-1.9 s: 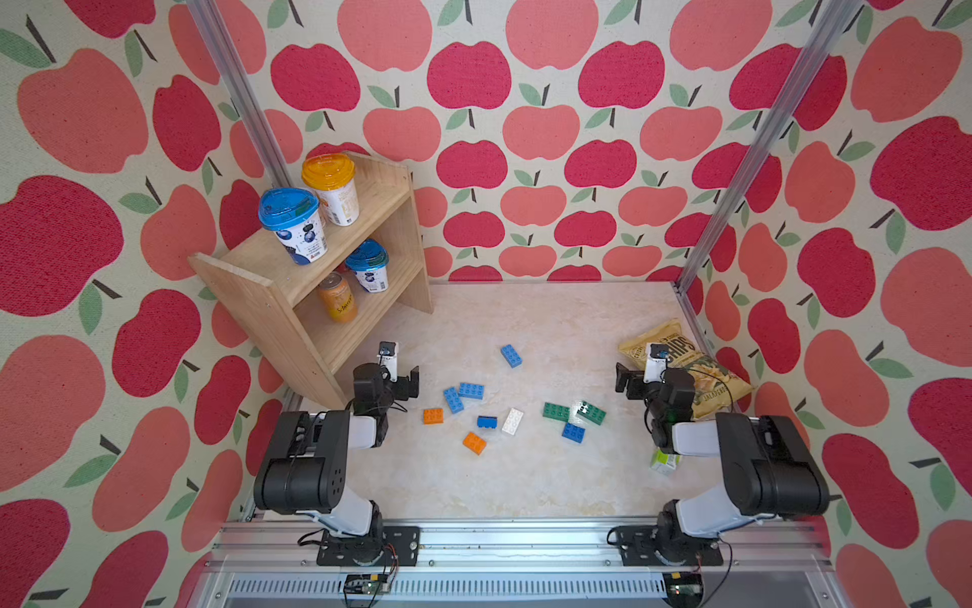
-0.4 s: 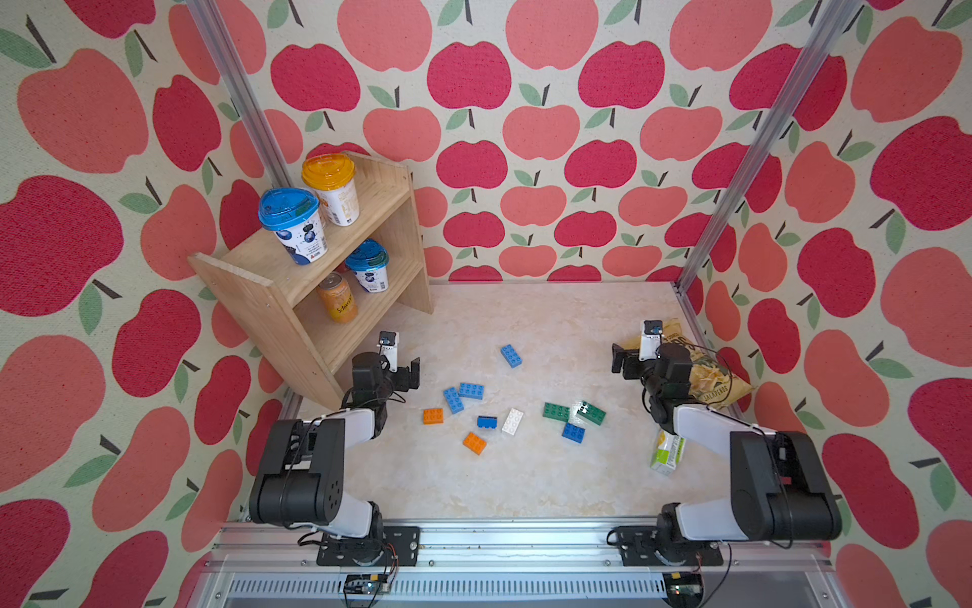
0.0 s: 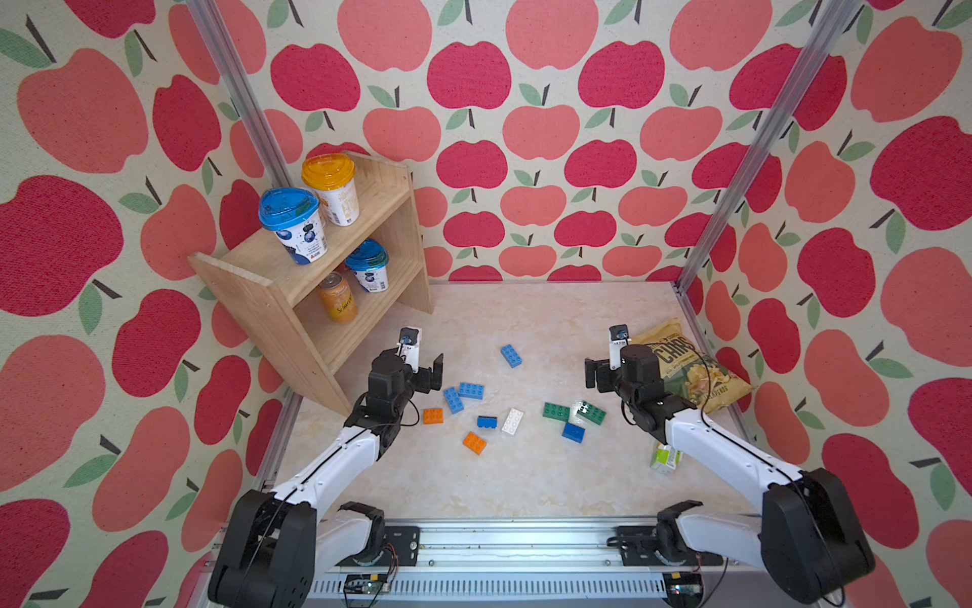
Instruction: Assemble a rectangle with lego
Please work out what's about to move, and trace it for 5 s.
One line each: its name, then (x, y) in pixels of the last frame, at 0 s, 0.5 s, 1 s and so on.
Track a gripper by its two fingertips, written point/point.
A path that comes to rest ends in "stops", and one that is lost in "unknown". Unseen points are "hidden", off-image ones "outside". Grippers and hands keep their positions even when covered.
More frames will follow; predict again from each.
dark green lego brick: (591, 412) (591, 412) (591, 412) (586, 408) (571, 400) (569, 400) (569, 400) hidden (569, 400) stops
robot's left gripper: (405, 348)/(441, 356) (405, 364)/(442, 362) (416, 375)/(452, 374) stops
robot's right gripper: (587, 360)/(624, 356) (591, 406)/(624, 409) (603, 436)/(623, 442) (595, 414)/(610, 419) (582, 409)/(594, 411) (575, 421)/(585, 422) (572, 443)/(583, 444) (554, 454)/(578, 453) (566, 446)/(578, 446) (582, 438)/(595, 440) (574, 438)/(595, 439)

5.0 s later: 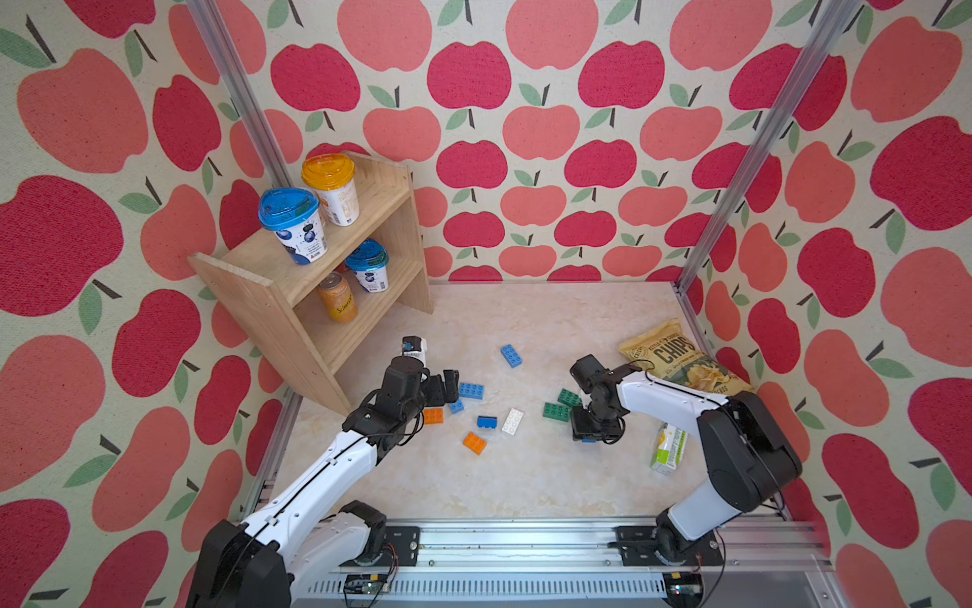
small dark blue lego brick: (486, 423) (486, 423) (486, 423) hidden (488, 421) (500, 412) (527, 439) (528, 445) (528, 450) stops
robot's left gripper: (421, 376)/(457, 374) (411, 373)/(449, 369) (390, 376)/(428, 366) (383, 382)/(420, 368) (382, 382)/(419, 368) (389, 383)/(425, 370) (406, 377)/(442, 368) (417, 375)/(453, 367) stops
robot's right gripper: (574, 438)/(595, 439) (543, 427)/(568, 421) (491, 422)/(511, 407) (478, 423)/(494, 408) (480, 422)/(488, 414) (489, 407)/(496, 404) (520, 431)/(527, 431) (517, 444)/(524, 446) (522, 441)/(532, 444) (525, 439)/(546, 444) (519, 445)/(547, 445)

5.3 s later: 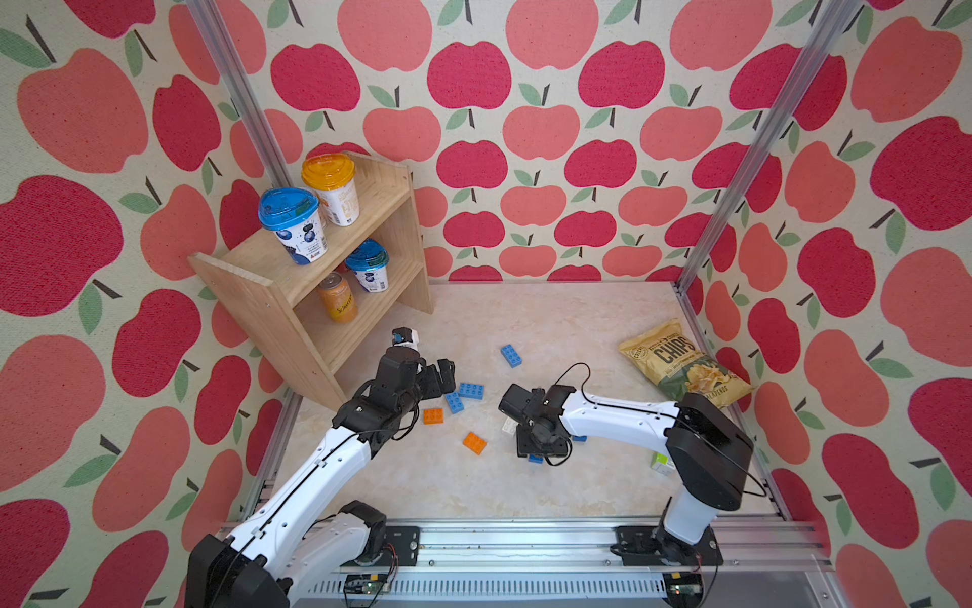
small dark blue lego brick: (535, 453) hidden hidden (583, 454) stops
robot's right gripper: (524, 451)/(549, 451) (545, 450)/(557, 451) (584, 455)/(597, 458) (578, 459)/(591, 461) (574, 454)/(587, 456) (573, 452)/(586, 453) (573, 452)/(586, 453) (573, 451)/(588, 453) (567, 448)/(596, 451) (566, 396)/(603, 409) (554, 392)/(589, 405)

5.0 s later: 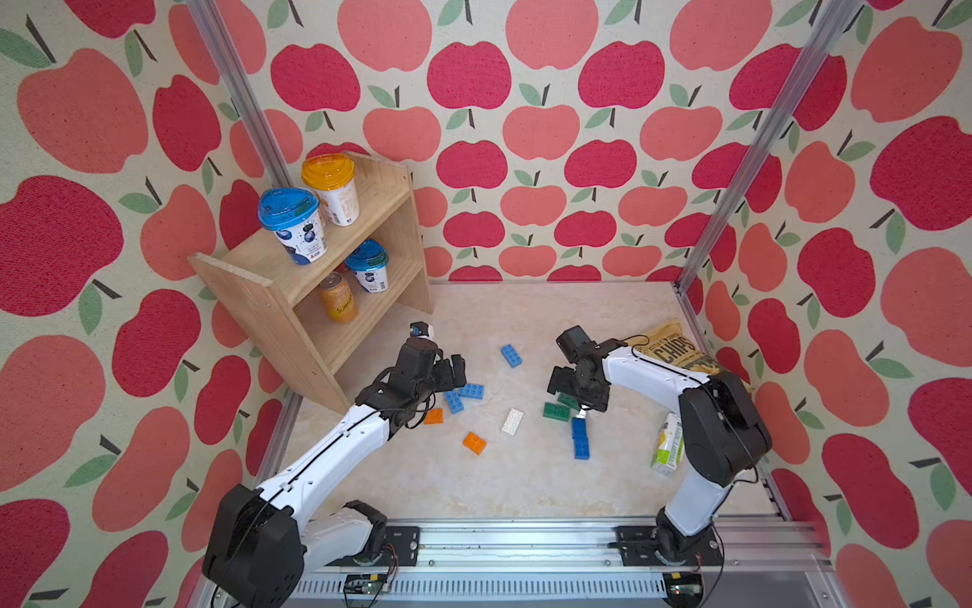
dark green lego brick: (569, 400) (575, 404) (581, 407) (587, 418) (593, 435) (591, 438) (588, 437) stops
robot's right gripper: (554, 392)/(589, 405) (562, 393)/(585, 402) (572, 393)/(596, 397) (571, 414)/(597, 418) (579, 434)/(605, 439) (575, 434)/(601, 439) (573, 431)/(599, 436) stops

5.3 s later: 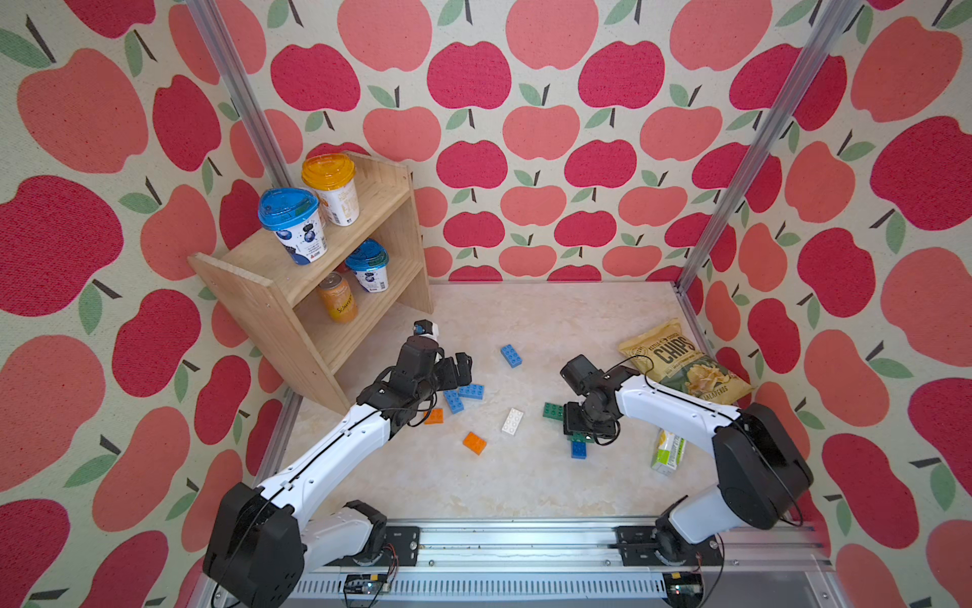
dark green lego brick: (556, 412) (556, 412) (556, 412) (556, 412) (556, 412) (556, 412) (556, 412) (556, 412) (557, 412) (556, 401) (575, 427)
robot's right gripper: (567, 431)/(593, 434) (567, 431)/(593, 435) (566, 434)/(592, 438) (566, 435)/(592, 441) (564, 433)/(590, 436) (558, 432)/(596, 435) (541, 402)/(577, 406) (541, 408)/(572, 411) (546, 413)/(571, 416) (543, 403)/(568, 405) (563, 415)/(590, 420)

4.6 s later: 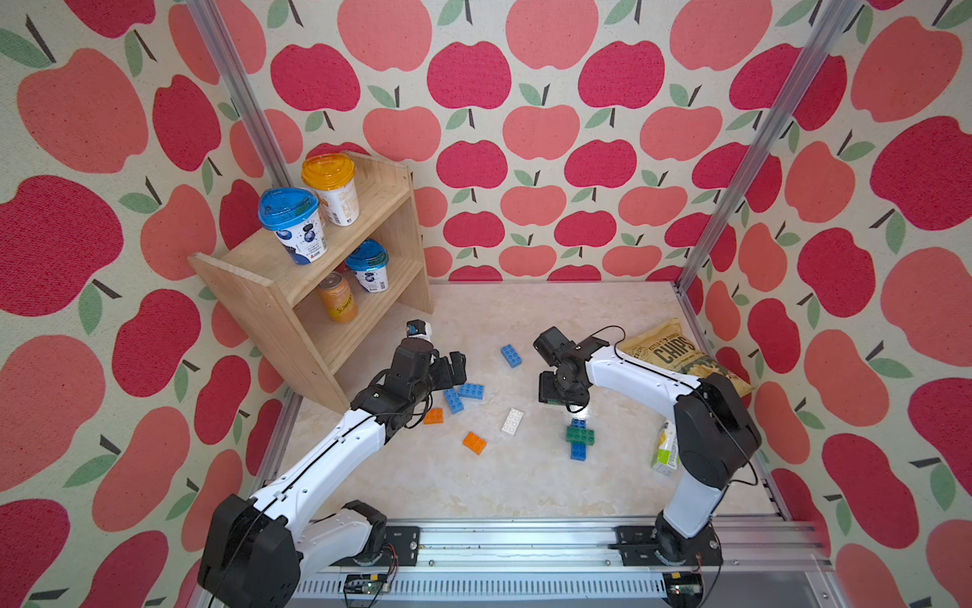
dark green lego brick: (556, 398) (580, 435) (583, 456) (582, 451) (577, 448) stops
robot's right gripper: (544, 398)/(569, 400) (568, 428)/(595, 433) (571, 455)/(599, 461) (571, 451)/(599, 457) (566, 447)/(593, 452) (566, 447)/(593, 453) (566, 448)/(593, 453) (565, 450)/(591, 457) (564, 449)/(591, 455) (566, 443)/(594, 444) (560, 428)/(599, 429)

